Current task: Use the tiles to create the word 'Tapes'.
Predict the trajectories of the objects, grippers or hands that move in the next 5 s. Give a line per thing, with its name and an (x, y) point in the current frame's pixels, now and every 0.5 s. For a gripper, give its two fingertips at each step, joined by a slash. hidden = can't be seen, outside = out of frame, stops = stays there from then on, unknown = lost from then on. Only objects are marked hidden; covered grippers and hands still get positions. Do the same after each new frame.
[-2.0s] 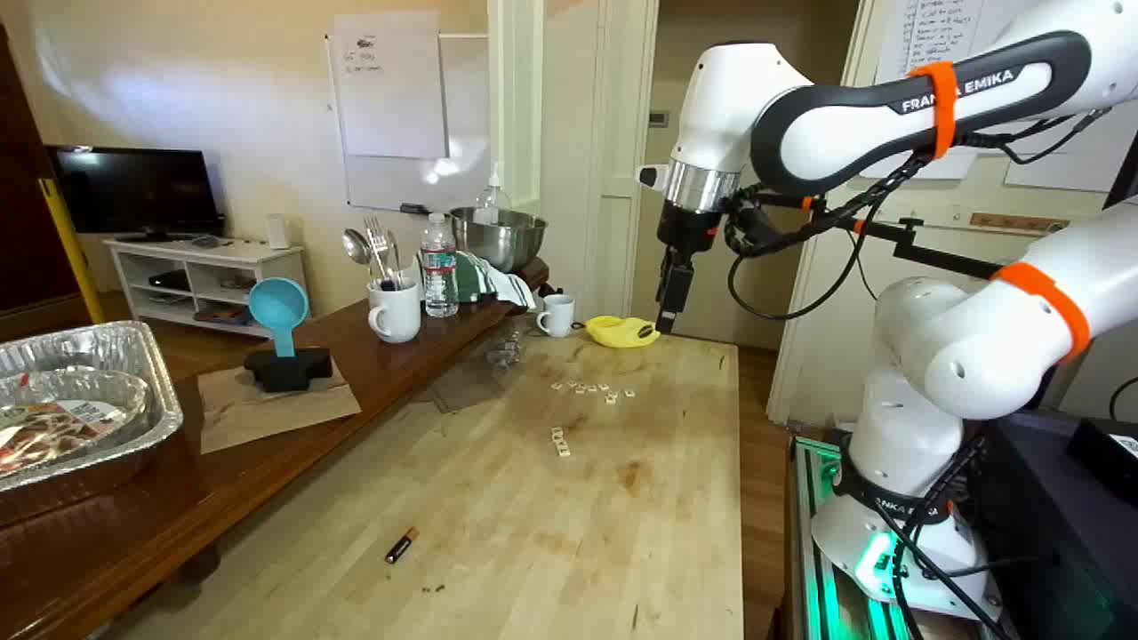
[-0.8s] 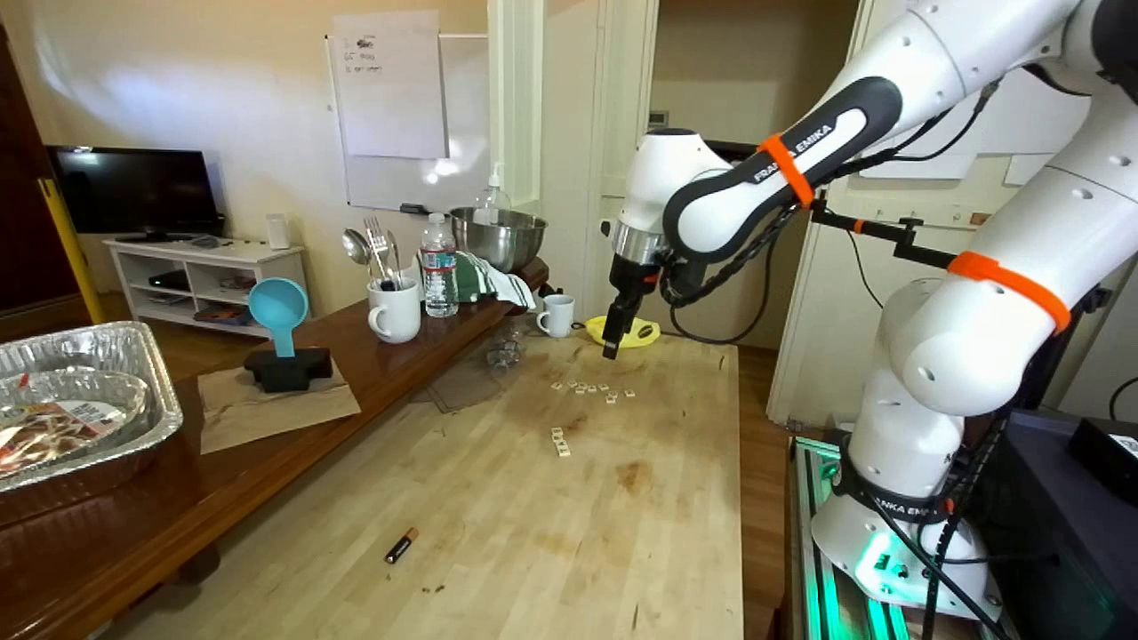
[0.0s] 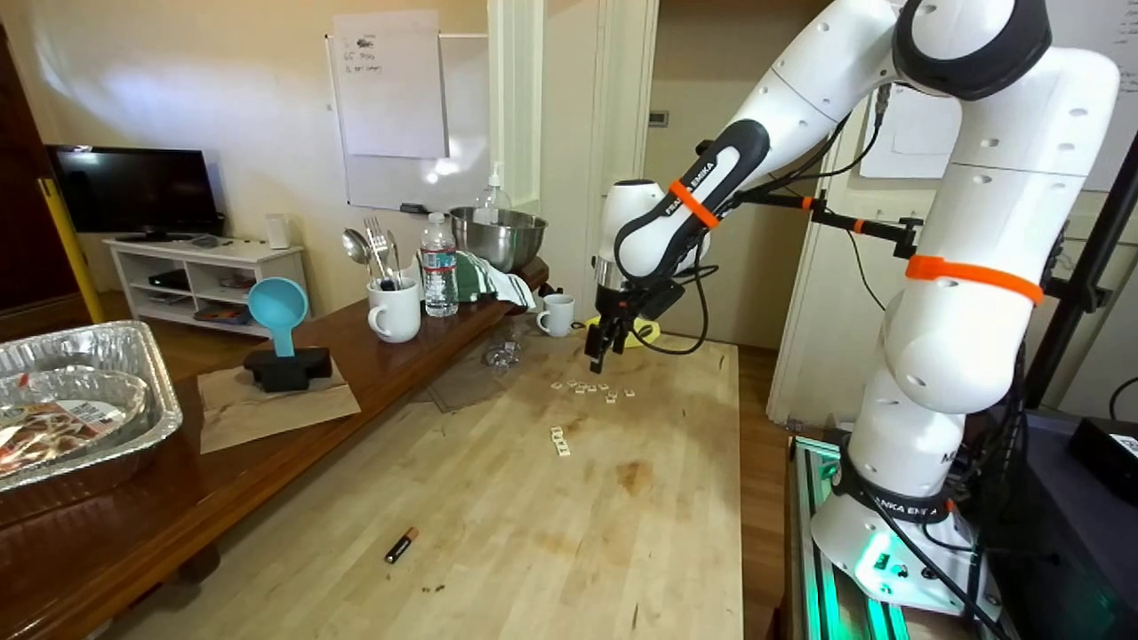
gripper: (616, 354)/(597, 372) (614, 353)/(595, 371) (605, 354)/(585, 373) (590, 369)/(578, 379) (580, 381)/(580, 382) (583, 385)/(583, 385) (582, 389)/(582, 389) (576, 391)/(576, 391) stops

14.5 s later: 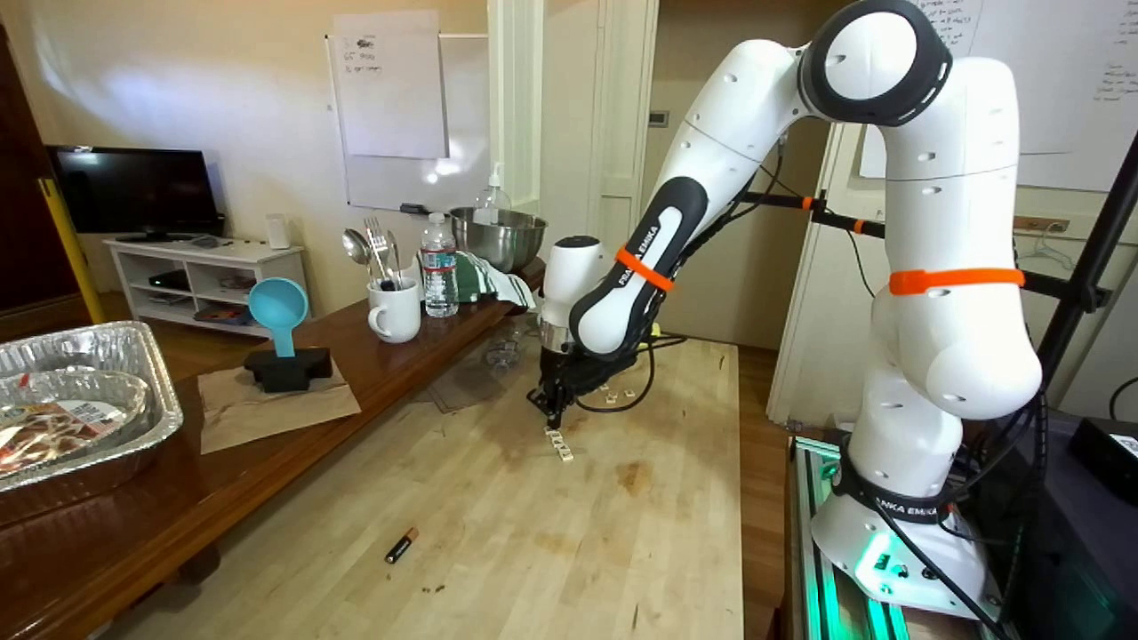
gripper: (553, 426)/(553, 426) (554, 425)/(554, 425) (555, 423)/(555, 423) (555, 423)/(555, 424) (555, 425)/(554, 425) (554, 425)/(554, 425) (554, 425)/(554, 425) (553, 423)/(553, 423) (547, 413)/(547, 413) (549, 410)/(547, 413) (562, 402)/(561, 423)

